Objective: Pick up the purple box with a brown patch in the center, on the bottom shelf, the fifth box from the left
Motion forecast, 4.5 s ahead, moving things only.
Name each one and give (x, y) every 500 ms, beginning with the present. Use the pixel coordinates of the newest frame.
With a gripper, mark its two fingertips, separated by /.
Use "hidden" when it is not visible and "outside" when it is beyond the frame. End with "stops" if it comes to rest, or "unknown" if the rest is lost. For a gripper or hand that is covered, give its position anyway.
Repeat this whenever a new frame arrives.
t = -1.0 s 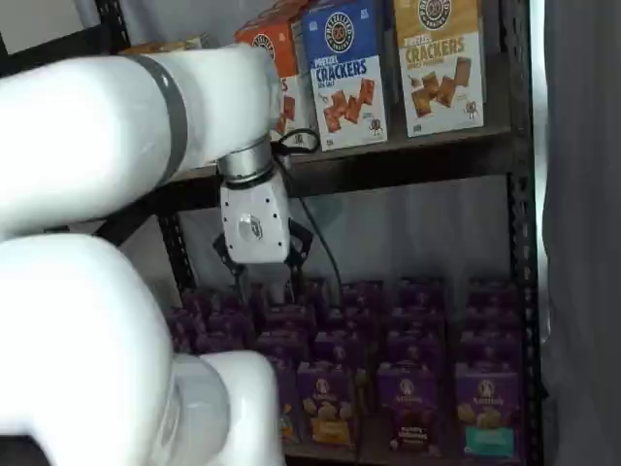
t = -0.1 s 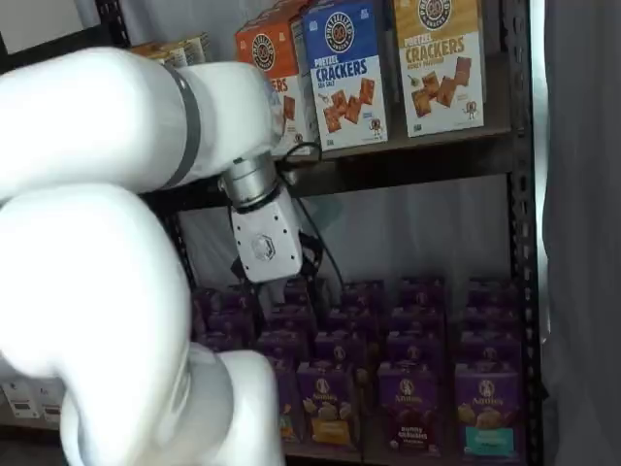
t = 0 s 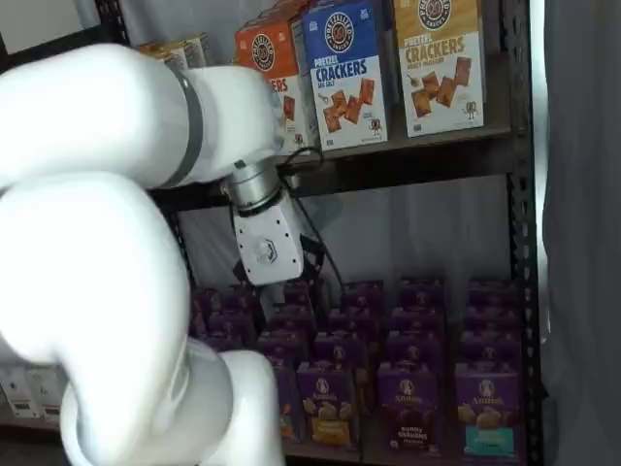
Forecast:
gripper: (271, 312)/(316, 304) (283, 323)/(326, 316) (297, 338)/(339, 334) (310, 354)/(351, 350) (323, 368)/(363, 364) (332, 376)/(372, 374) (344, 375)/(383, 372) (357, 367)/(396, 365) (370, 363)/(407, 361) (376, 355)/(412, 353)

